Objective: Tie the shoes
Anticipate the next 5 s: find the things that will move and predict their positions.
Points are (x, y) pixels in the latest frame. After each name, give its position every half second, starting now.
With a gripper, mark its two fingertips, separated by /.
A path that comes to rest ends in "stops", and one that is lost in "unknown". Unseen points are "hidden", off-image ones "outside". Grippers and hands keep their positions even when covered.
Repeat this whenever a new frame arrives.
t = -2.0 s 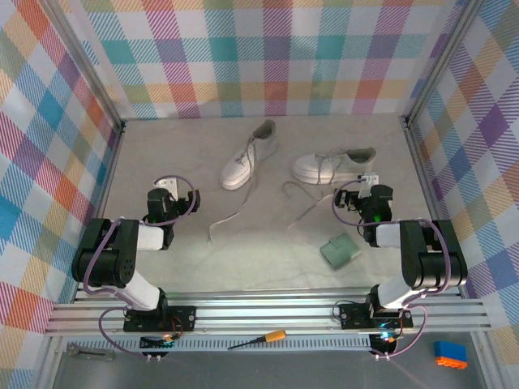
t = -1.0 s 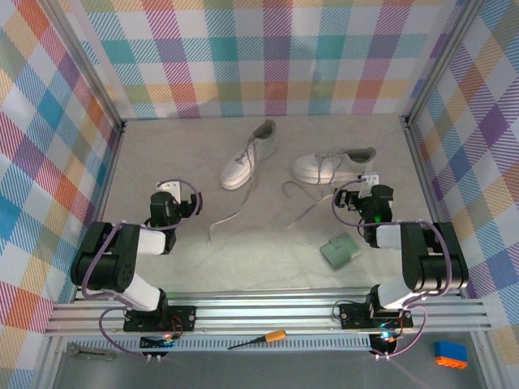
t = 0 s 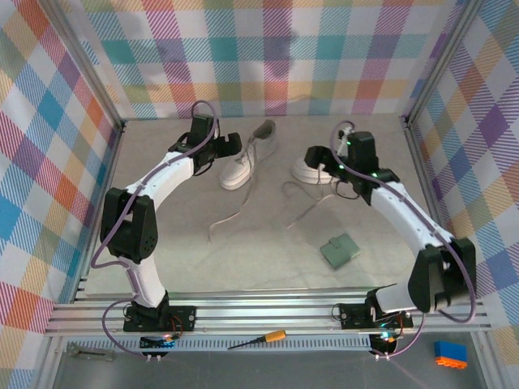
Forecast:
white lace-up sneaker: (249, 156) (249, 156) (249, 156) (249, 157) (251, 148) (275, 138) (294, 160) (271, 194) (242, 198) (238, 199) (238, 199)
robot's left gripper: (208, 147)/(234, 142) (181, 172)/(209, 163) (177, 181)/(205, 172) (177, 184)/(205, 175) (177, 190)/(204, 181) (187, 189)/(213, 182) (210, 182)/(239, 182) (180, 183)/(209, 175) (174, 192)/(203, 183) (184, 197)/(213, 190) (207, 202)/(234, 200)
robot's right gripper: (309, 155)/(332, 163) (275, 139)/(292, 150) (266, 130)/(280, 142) (264, 137)/(272, 144) (268, 134)/(269, 134) (283, 95)/(284, 95) (345, 117)/(346, 117) (275, 170)/(276, 170) (252, 170)/(253, 170) (237, 167)/(248, 168) (265, 198)/(274, 196)

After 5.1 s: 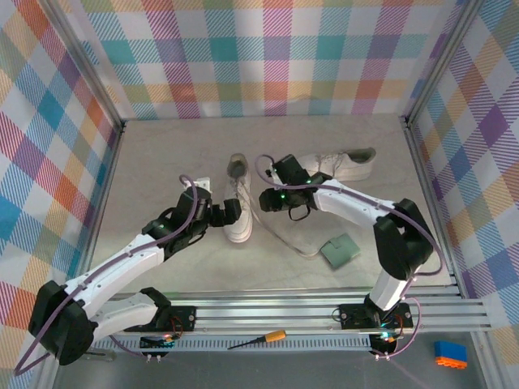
robot's left gripper: (208, 207)/(235, 204) (205, 201)/(229, 193) (206, 201)/(230, 193) (205, 202)/(229, 194) (202, 203)/(226, 195) (203, 204)/(228, 197) (213, 210)/(239, 207) (247, 218)/(270, 231) (276, 220)/(296, 228) (286, 235)/(306, 239) (288, 233)/(306, 236)
robot's right gripper: (263, 204)/(272, 203) (251, 205)/(260, 203) (256, 203)/(264, 200) (265, 202)/(272, 200) (289, 199)/(292, 198) (313, 204)/(315, 204) (308, 199)/(309, 199) (297, 165)/(298, 165) (308, 160)/(308, 160) stops

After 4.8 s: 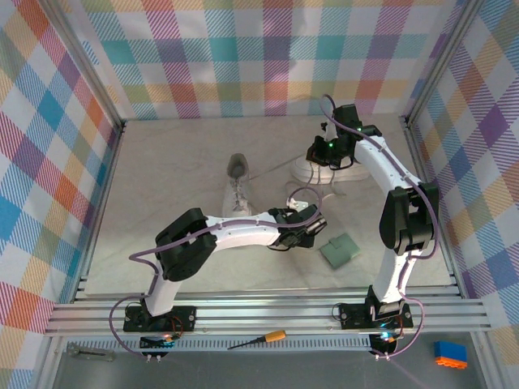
robot's left gripper: (288, 232)/(306, 235) (290, 236)/(297, 237) (255, 198)/(256, 198) (183, 176)/(184, 176) (168, 182)/(169, 182) (159, 190)/(159, 190) (164, 189)/(165, 189) (163, 188)/(163, 188) (164, 181)/(164, 181) (160, 183)/(161, 183) (153, 189)/(153, 189)
robot's right gripper: (309, 159)/(309, 159) (308, 160)/(308, 160) (300, 172)/(300, 172) (273, 192)/(273, 192) (287, 212)/(296, 212) (288, 238)/(298, 236) (288, 240)/(296, 238) (287, 229)/(287, 229) (258, 206)/(258, 206) (221, 187)/(221, 187) (204, 170)/(204, 170)

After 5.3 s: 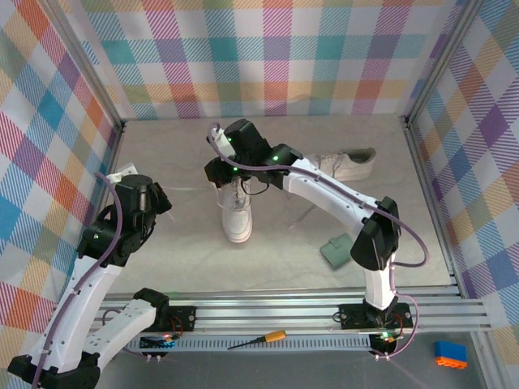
white lace-up sneaker: (238, 199) (238, 199) (238, 199) (238, 199) (238, 199) (238, 199) (238, 199) (238, 199) (238, 199) (240, 207) (243, 212)
robot's left gripper: (153, 190)/(154, 190) (163, 194)/(163, 194) (168, 194)/(168, 193) (170, 193)/(170, 193) (169, 193)/(170, 193) (168, 191)/(168, 191) (167, 188)/(167, 188) (165, 189)/(165, 189) (165, 190)/(165, 189) (178, 190)/(179, 190) (187, 197)/(188, 197)
robot's right gripper: (207, 173)/(207, 173) (197, 173)/(197, 173) (192, 170)/(192, 170) (202, 165)/(207, 163) (218, 161)/(229, 155) (222, 189)/(228, 165) (220, 196)/(215, 177) (214, 206)/(208, 191) (212, 202)/(211, 199) (224, 190)/(224, 190) (233, 196)/(233, 195)

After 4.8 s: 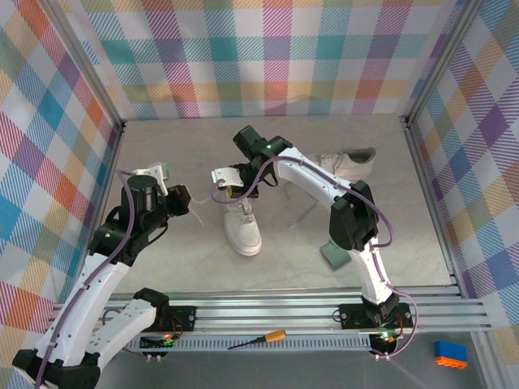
white lace-up sneaker: (241, 211) (247, 214) (252, 215) (250, 213) stops
robot's left gripper: (186, 190)/(186, 190) (185, 199)/(186, 199) (189, 191)/(198, 186) (212, 204)/(223, 202) (231, 199)/(245, 201) (240, 192)/(245, 193) (238, 189)/(238, 189) (238, 205)/(238, 205) (241, 201)/(241, 201) stops
robot's right gripper: (231, 195)/(230, 195) (231, 194)/(231, 194) (240, 185)/(240, 184) (240, 185)/(240, 185) (236, 185)/(237, 185) (236, 185)/(236, 185) (234, 179)/(241, 183) (259, 180)/(272, 180) (263, 213)/(273, 209) (244, 214)/(250, 205) (244, 208)/(244, 208)

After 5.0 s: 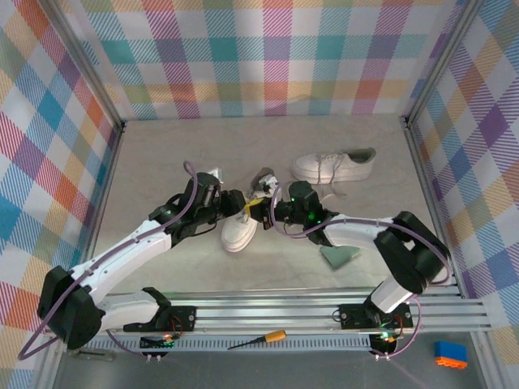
robot's left gripper: (234, 202)/(243, 198) (191, 211)/(207, 207) (206, 208)/(223, 207) (209, 211)/(221, 210) (192, 203)/(192, 203) (167, 192)/(168, 192) (164, 195)/(164, 195) (130, 190)/(130, 189) (116, 197)/(117, 197) (112, 217)/(112, 217) (117, 218)/(117, 218)
robot's right gripper: (246, 207)/(246, 207) (272, 210)/(272, 210) (278, 214)/(278, 214) (278, 213)/(278, 213) (282, 209)/(282, 209) (280, 200)/(280, 200) (259, 181)/(259, 181) (290, 185)/(290, 185) (328, 198)/(328, 198) (341, 200)/(341, 200) (344, 199)/(344, 199)

